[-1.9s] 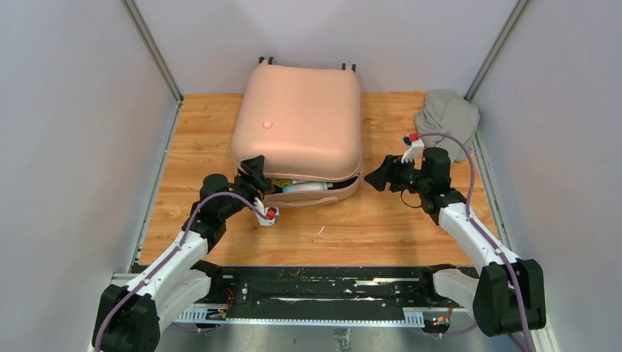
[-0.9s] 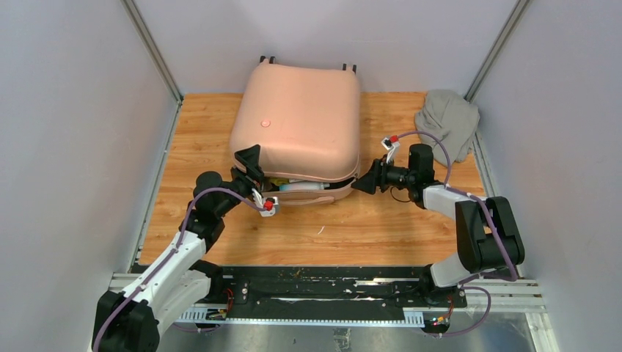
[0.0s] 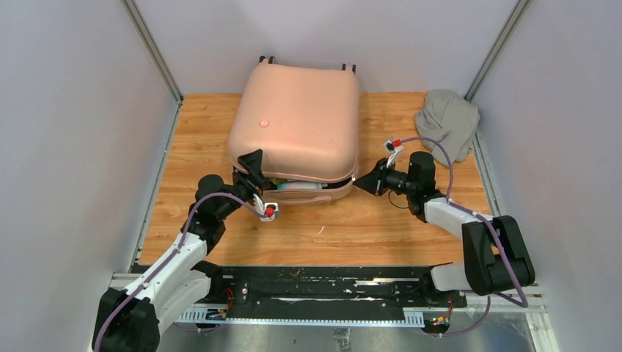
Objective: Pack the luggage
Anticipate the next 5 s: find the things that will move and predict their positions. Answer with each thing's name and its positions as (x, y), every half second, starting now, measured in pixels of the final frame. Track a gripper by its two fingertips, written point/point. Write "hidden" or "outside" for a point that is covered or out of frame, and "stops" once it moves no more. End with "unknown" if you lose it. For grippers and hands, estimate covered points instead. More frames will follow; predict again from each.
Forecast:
robot's left gripper: (262, 151)/(261, 171) (269, 166)/(266, 183) (264, 165)/(264, 184) (260, 143)/(266, 165) (241, 112)/(259, 139) (199, 148)/(226, 154) (221, 168)/(237, 157) (234, 161)/(245, 151) (231, 135)/(245, 132) (235, 147)/(247, 140) (238, 151)/(248, 145)
robot's right gripper: (354, 182)/(354, 182) (344, 194)/(344, 194) (348, 196)/(357, 192) (350, 196)/(362, 192) (349, 198)/(360, 193) (350, 198)/(361, 192) (351, 198)/(362, 193) (350, 200)/(361, 195) (351, 197)/(362, 192) (331, 180)/(346, 167) (305, 183)/(318, 162)

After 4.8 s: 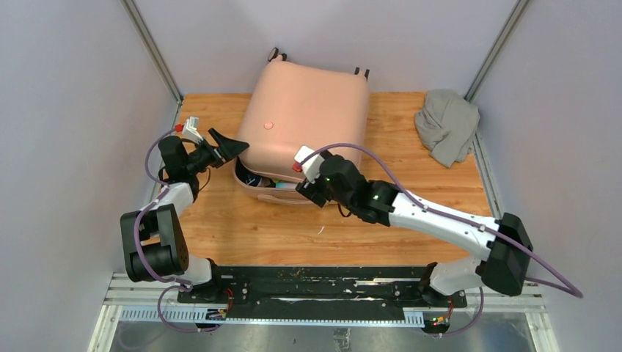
robot's left gripper: (237, 151)/(248, 144) (237, 141)/(245, 135) (226, 125)/(241, 122) (209, 162)/(232, 162) (218, 173)/(238, 174) (229, 172)/(240, 173) (235, 171)/(240, 172) (235, 171)/(239, 172) (230, 166)/(234, 167) (226, 164)/(231, 164) (226, 164)/(230, 164)
robot's right gripper: (311, 186)/(326, 166) (296, 182)/(307, 159) (359, 187)/(381, 175) (351, 194)/(366, 185) (348, 193)/(353, 190) (353, 190)/(355, 189) (356, 186)/(364, 182) (353, 186)/(362, 180) (348, 187)/(352, 184) (346, 187)/(357, 179) (343, 189)/(351, 182)

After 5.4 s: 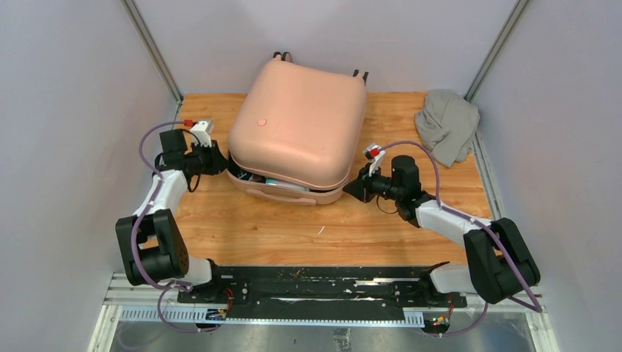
pink hard-shell suitcase: (296, 132) (296, 132) (296, 132) (298, 134) (298, 136) (300, 137) (301, 138) (301, 138) (282, 136) (275, 135) (282, 134)
robot's left gripper: (225, 163)/(228, 164) (225, 163)/(227, 163) (227, 164)/(230, 164) (228, 165)/(230, 165) (228, 169)/(231, 169) (233, 177)/(235, 177) (226, 178)/(233, 180) (204, 152)/(213, 150) (208, 163)/(218, 162) (217, 171)/(227, 173) (236, 172)/(245, 174)
robot's right gripper: (344, 187)/(345, 186) (348, 184)/(348, 184) (341, 193)/(341, 193) (318, 205)/(318, 205) (302, 204)/(302, 204) (280, 209)/(288, 200) (377, 155)/(397, 156) (375, 131)/(386, 136) (335, 102)/(345, 106) (343, 96)/(368, 97) (354, 181)/(380, 178)

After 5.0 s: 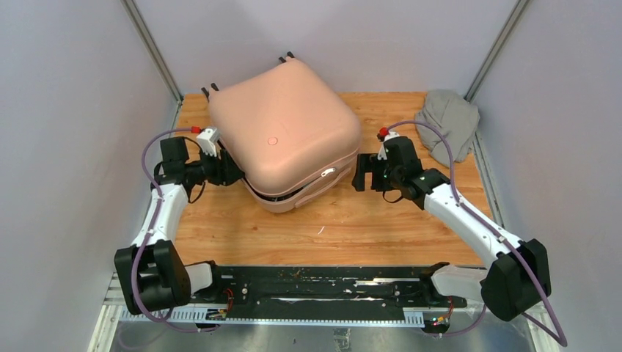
robot's left gripper: (236, 171)/(245, 173) (210, 136)/(224, 139) (193, 143)/(206, 140) (193, 118)/(208, 106) (206, 105)/(216, 90) (211, 101)/(217, 87) (213, 96)/(215, 88) (209, 89)/(210, 81) (207, 89)/(208, 80) (201, 79)/(204, 70) (192, 46)/(192, 46)
robot's right gripper: (354, 181)/(380, 180) (343, 180)/(367, 186) (344, 176)/(366, 185) (345, 180)/(367, 189) (343, 176)/(363, 185) (340, 177)/(358, 186) (333, 170)/(348, 180) (335, 174)/(349, 184) (338, 173)/(351, 182) (343, 177)/(356, 187) (345, 181)/(359, 189)

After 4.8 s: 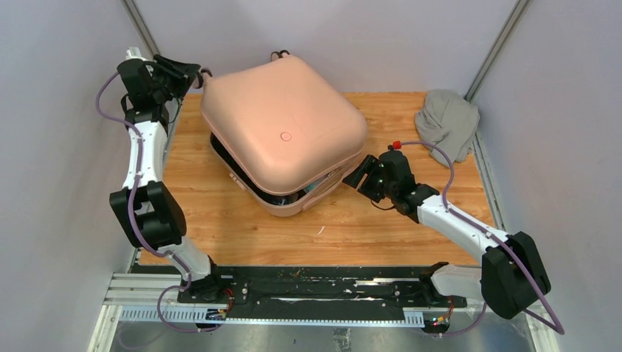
robot's left gripper: (196, 73)/(199, 64) (184, 35)/(184, 35) (189, 92)/(190, 91) (188, 109)/(191, 107) (180, 130)/(191, 125) (178, 132)/(189, 127) (175, 132)/(192, 125) (187, 131)/(210, 130) (185, 138)/(208, 146) (199, 122)/(219, 142) (212, 139)/(223, 165)
robot's right gripper: (345, 179)/(358, 188) (344, 182)/(360, 190) (339, 176)/(354, 184) (335, 171)/(349, 179) (333, 170)/(341, 174) (349, 174)/(349, 174) (346, 173)/(357, 176) stops

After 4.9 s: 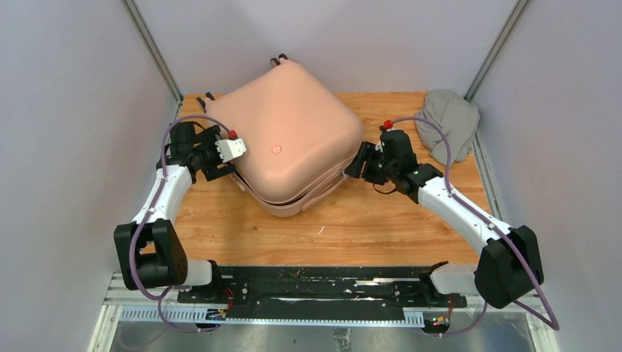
robot's left gripper: (212, 141)/(223, 166) (218, 128)/(229, 155) (225, 127)/(239, 153) (230, 138)/(242, 164) (238, 147)/(248, 175) (249, 157)/(256, 187) (253, 151)/(260, 181) (258, 144)/(265, 175) (252, 160)/(257, 192) (248, 171)/(253, 201) (246, 158)/(256, 186)
robot's right gripper: (346, 170)/(360, 174) (346, 170)/(360, 174) (346, 181)/(358, 178) (338, 176)/(348, 168) (339, 177)/(345, 172) (343, 173)/(345, 172) (342, 174)/(343, 173) (342, 175)/(342, 175) (341, 181)/(352, 174) (338, 175)/(346, 170) (340, 173)/(340, 173)

